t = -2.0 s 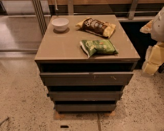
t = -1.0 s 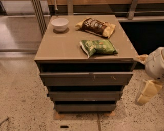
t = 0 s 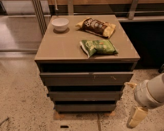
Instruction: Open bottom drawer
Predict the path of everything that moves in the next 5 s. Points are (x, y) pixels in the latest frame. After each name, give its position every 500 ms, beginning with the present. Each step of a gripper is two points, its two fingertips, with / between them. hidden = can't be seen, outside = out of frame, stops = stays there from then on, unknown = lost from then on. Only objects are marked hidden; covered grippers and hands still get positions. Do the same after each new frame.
robot gripper with yellow fingers: (125, 84)/(129, 127) (118, 96)/(123, 129) (112, 109)/(116, 130) (112, 108)/(115, 130) (109, 105)/(111, 130) (106, 103)/(107, 130) (105, 104)/(107, 130) (103, 106)/(106, 130) (101, 107)/(105, 130) (101, 107)/(104, 130) (100, 106)/(103, 130)

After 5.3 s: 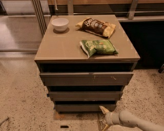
robot gripper with yellow fingers: (100, 106)/(102, 130) (99, 104)/(101, 128) (98, 101)/(100, 124) (98, 101)/(99, 122) (98, 101)/(99, 122) (97, 101)/(99, 121) (97, 101)/(98, 121) stops

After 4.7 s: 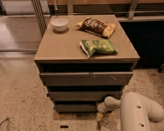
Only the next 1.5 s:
dark gray drawer: (85, 107) (85, 108) (85, 110) (85, 111)
robot gripper with yellow fingers: (96, 102)/(97, 121) (96, 102)/(98, 122) (97, 105)/(101, 125) (98, 108)/(103, 128)

